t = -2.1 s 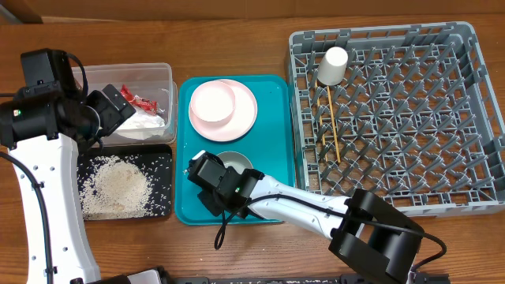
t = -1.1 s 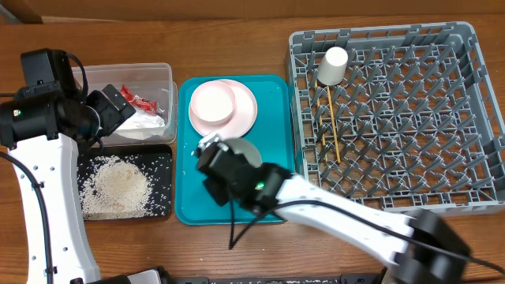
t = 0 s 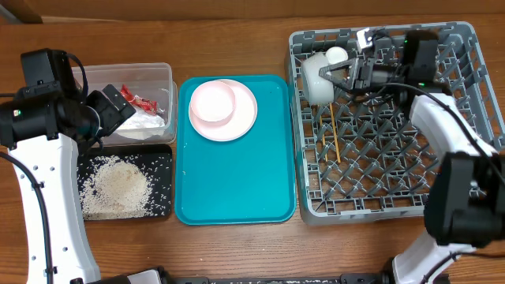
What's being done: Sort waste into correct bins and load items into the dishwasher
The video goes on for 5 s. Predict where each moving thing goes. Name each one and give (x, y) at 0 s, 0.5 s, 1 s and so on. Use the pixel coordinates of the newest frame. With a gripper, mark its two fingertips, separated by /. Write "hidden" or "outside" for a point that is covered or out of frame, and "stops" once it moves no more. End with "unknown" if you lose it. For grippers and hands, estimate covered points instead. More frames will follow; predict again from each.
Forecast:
grey bowl: (317, 79) (312, 85) (306, 84) (311, 88) (317, 95) (320, 95) stops
robot's right gripper: (320, 73)/(320, 73) (317, 77)/(317, 77) (307, 74)/(307, 74) (318, 79)/(318, 79) (329, 79)/(329, 82) (375, 70)/(373, 76) (375, 62)/(374, 67) (284, 82)/(294, 81) (207, 114)/(221, 102) (199, 122)/(212, 104) (204, 123)/(215, 107)

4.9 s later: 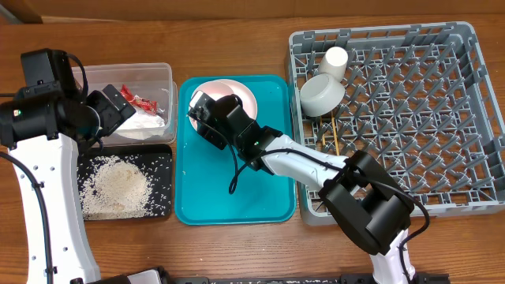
pink bowl: (213, 103) (219, 100) (226, 104) (227, 104) hidden hidden (226, 104) stops
robot's right gripper: (201, 122)/(212, 106) (218, 120)/(223, 113) (223, 120)/(226, 116) (221, 132)/(231, 118) (203, 104)/(214, 94) (196, 125)/(208, 114) (201, 122)/(208, 116) (205, 124)/(213, 118) (204, 121)/(212, 115) (204, 116)/(212, 110) (212, 115)/(220, 109)

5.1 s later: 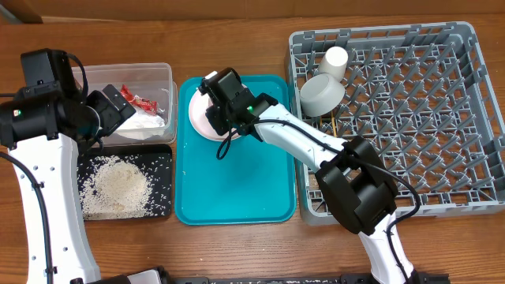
pink bowl: (229, 104) (230, 105) (230, 105) (232, 105) (257, 111) (301, 118) (324, 132) (331, 142) (332, 145) (331, 148) (330, 151)
robot's right gripper: (213, 116)/(221, 110) (217, 119)/(223, 115) (220, 122)/(225, 118) (221, 122)/(222, 122) (234, 113)/(234, 113) (297, 110)/(297, 110) (333, 123)/(333, 123) (341, 138)/(341, 138) stops

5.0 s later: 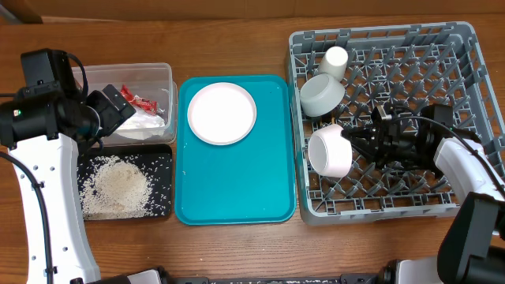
robot's right gripper: (342, 134)/(342, 135) (341, 137)/(341, 137) (340, 140)/(340, 140) (342, 125)/(342, 125) (333, 132)/(333, 133) (339, 135)/(339, 135) (342, 136)/(342, 136) (342, 137)/(342, 137) (340, 145)/(340, 146) (341, 140)/(340, 141) (345, 140)/(344, 141)

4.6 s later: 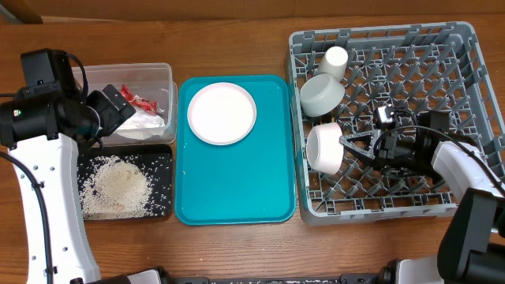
pink bowl: (325, 148) (327, 149) (331, 150) (331, 151) (331, 151) (331, 151) (331, 152) (333, 156) (336, 159) stops
robot's right gripper: (340, 140)/(340, 141) (349, 139)/(349, 140) (353, 142)/(353, 143) (367, 114)/(368, 115) (328, 140)/(329, 140) (340, 143)/(340, 143) (319, 134)/(319, 134) (323, 153)/(324, 153) (322, 125)/(322, 125) (251, 111)/(270, 108) (235, 100)/(256, 94)

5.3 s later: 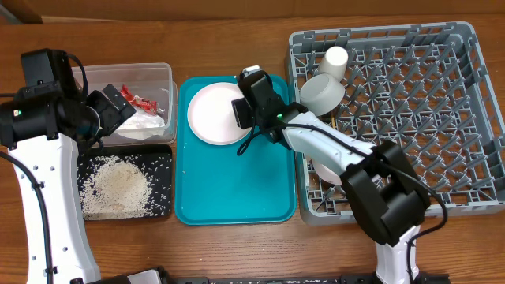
pink plate: (222, 114) (221, 114) (220, 114) (220, 115) (219, 120) (227, 98) (347, 63) (390, 75) (391, 86) (381, 96) (384, 94)
robot's right gripper: (237, 107)/(256, 101) (246, 112)/(259, 108) (251, 113)/(257, 111) (250, 114)/(256, 112) (249, 111)/(250, 111) (258, 95)/(258, 95) (385, 70)/(385, 70) (440, 80)/(440, 80) (398, 80)/(398, 80) (369, 67)/(391, 58) (297, 77)/(335, 60)

